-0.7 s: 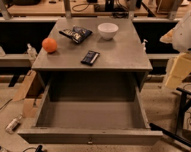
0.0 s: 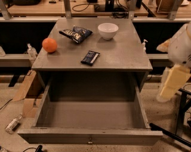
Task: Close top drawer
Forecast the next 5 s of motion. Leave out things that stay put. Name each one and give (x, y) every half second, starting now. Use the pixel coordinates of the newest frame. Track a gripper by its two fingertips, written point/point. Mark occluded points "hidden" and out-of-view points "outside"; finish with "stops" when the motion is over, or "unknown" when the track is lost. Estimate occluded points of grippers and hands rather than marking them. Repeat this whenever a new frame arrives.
gray top drawer: (91, 109) (91, 109) (91, 109) (91, 109) (91, 109) (91, 109) (91, 109) (92, 103) (91, 100) (92, 96) (92, 93)
white gripper with yellow fingers: (157, 48)/(161, 99) (150, 79)/(148, 114) (146, 104)/(144, 127) (143, 125)/(144, 139) (141, 146)/(143, 151) (134, 148)/(137, 151) (127, 144)/(127, 149) (125, 135)/(125, 141) (120, 129)/(120, 134) (117, 126)/(117, 130) (114, 122)/(114, 126)

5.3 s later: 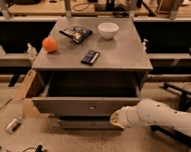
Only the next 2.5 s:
gray top drawer: (92, 91) (92, 90) (92, 88) (92, 87) (92, 85) (92, 84)
white gripper with yellow fingers: (110, 118)/(110, 121) (106, 113)/(105, 116) (104, 110)/(104, 113) (101, 106)/(101, 109) (99, 102)/(99, 105) (97, 99)/(97, 102)

